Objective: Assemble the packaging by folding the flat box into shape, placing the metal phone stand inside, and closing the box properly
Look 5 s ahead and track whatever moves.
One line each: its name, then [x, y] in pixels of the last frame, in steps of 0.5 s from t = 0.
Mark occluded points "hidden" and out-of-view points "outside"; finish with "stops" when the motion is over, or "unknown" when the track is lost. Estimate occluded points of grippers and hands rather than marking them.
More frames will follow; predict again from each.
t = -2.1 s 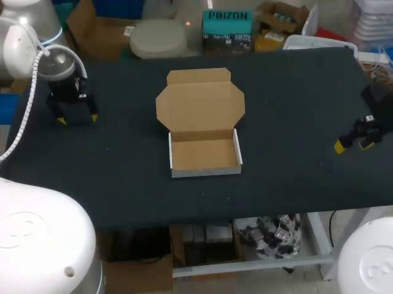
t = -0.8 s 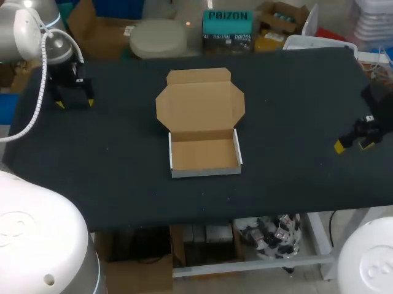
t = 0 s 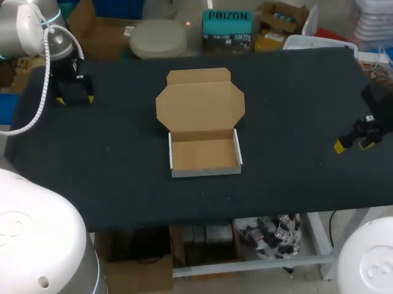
robot's left gripper: [76, 98] [77, 95] [76, 93] [76, 89] [76, 86] [76, 83] stops

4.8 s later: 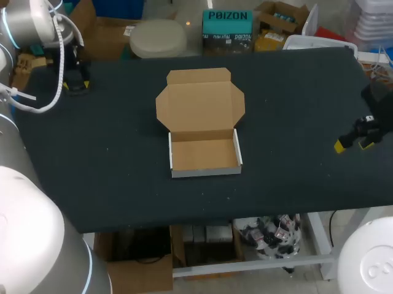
dark metal phone stand: [76, 84] [76, 83] [79, 81] [79, 87] [86, 93] [100, 101] [113, 108] [126, 113] [151, 121] [176, 135] [190, 144]
robot's left gripper: [76, 82] [76, 80] [80, 80] [76, 85] [85, 94] [103, 102] [110, 107] [122, 112] [149, 119] [177, 134] [195, 141]
robot's right gripper: [354, 146] [349, 137] [347, 144] [351, 142] [337, 143] [330, 152] [323, 150] stops

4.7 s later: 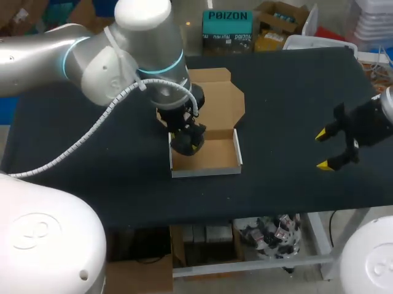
dark metal phone stand: [186, 142] [192, 145] [198, 149] [202, 152] [203, 154] stops
robot's left gripper: [185, 138] [198, 143] [203, 146] [202, 151] [203, 152] [205, 151] [205, 146] [204, 143] [205, 143] [201, 147] [204, 156]

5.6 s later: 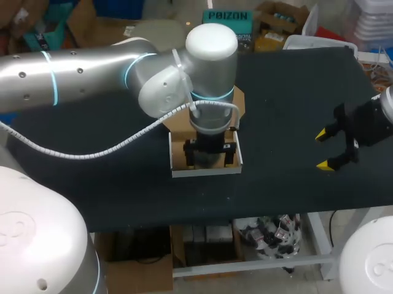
cardboard mailer box: [201, 123] [202, 128] [202, 134] [203, 138] stops
dark metal phone stand: [205, 154] [206, 159] [207, 165] [208, 169] stops
robot's left gripper: [208, 165] [210, 174] [211, 181] [212, 184] [213, 174] [196, 162] [164, 156] [141, 148] [131, 138] [134, 132] [135, 130]

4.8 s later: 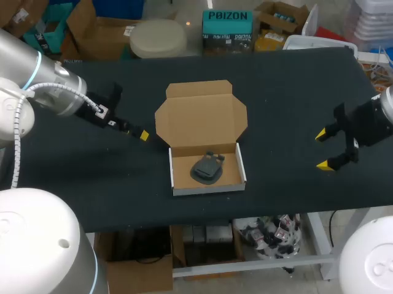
robot's left gripper: [134, 131] [131, 129] [139, 125] [147, 122] [156, 120] [163, 121] [167, 123] [169, 124] stops
robot's right gripper: [322, 150] [322, 150] [323, 147] [320, 134] [308, 118] [302, 110] [297, 106] [295, 105] [293, 104] [292, 104] [288, 99]

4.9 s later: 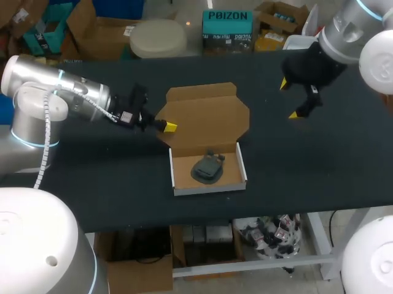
cardboard mailer box: [204, 139] [204, 139] [204, 139] [205, 141] [207, 143] [208, 145] [208, 147] [209, 148] stops
robot's left gripper: [171, 126] [171, 126] [171, 126] [172, 126] [173, 130] [173, 131] stops
robot's right gripper: [290, 99] [279, 90] [269, 87] [268, 87] [264, 88] [258, 86] [254, 85] [242, 74] [219, 78] [211, 89] [208, 98]

